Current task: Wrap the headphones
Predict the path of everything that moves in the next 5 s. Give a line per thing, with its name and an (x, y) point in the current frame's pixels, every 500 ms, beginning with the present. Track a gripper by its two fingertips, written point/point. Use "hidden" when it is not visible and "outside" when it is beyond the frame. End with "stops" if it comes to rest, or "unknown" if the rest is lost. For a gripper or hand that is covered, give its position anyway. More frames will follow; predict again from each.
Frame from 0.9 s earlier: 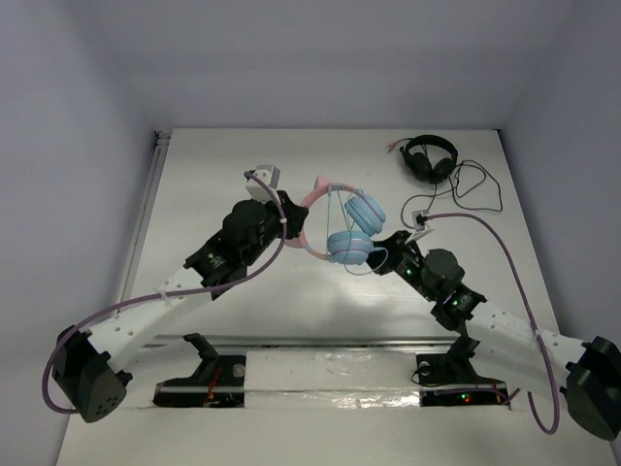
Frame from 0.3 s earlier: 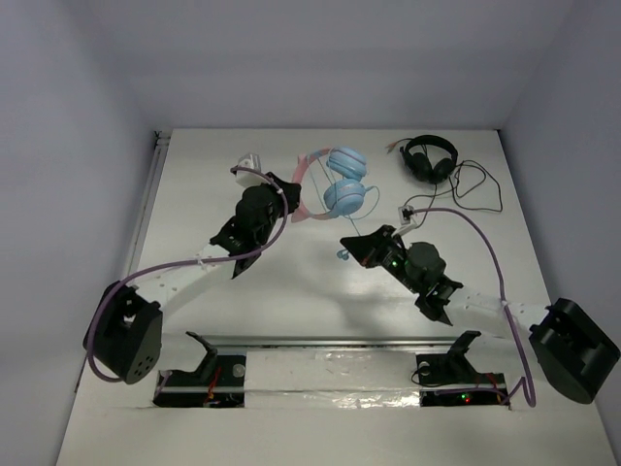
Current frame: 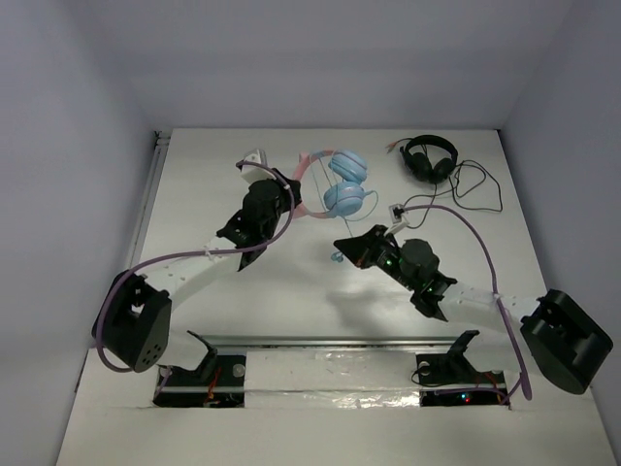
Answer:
pink and blue headphones: (332, 184) (342, 197) (337, 211) (337, 224) (341, 228) (347, 230) (342, 222) (344, 224) (349, 233) (348, 244) (346, 251)
robot's left gripper: (291, 183)/(295, 181) (302, 195)/(307, 194) (299, 219)/(304, 218) (299, 229)/(304, 228) (307, 226)/(313, 226) (312, 222)/(317, 222) (307, 216)/(312, 216) (309, 216)/(315, 216) (316, 221)/(321, 221) (314, 234)/(319, 234) (308, 237)/(324, 236)
robot's right gripper: (333, 244)/(333, 244) (319, 246)/(319, 246) (325, 230)/(325, 230) (331, 226)/(331, 226) (332, 233)/(332, 233) (324, 228)/(334, 236) (313, 230)/(334, 241) (323, 224)/(334, 228) (346, 219)/(346, 219) (386, 220)/(393, 221) (410, 224)/(427, 227)

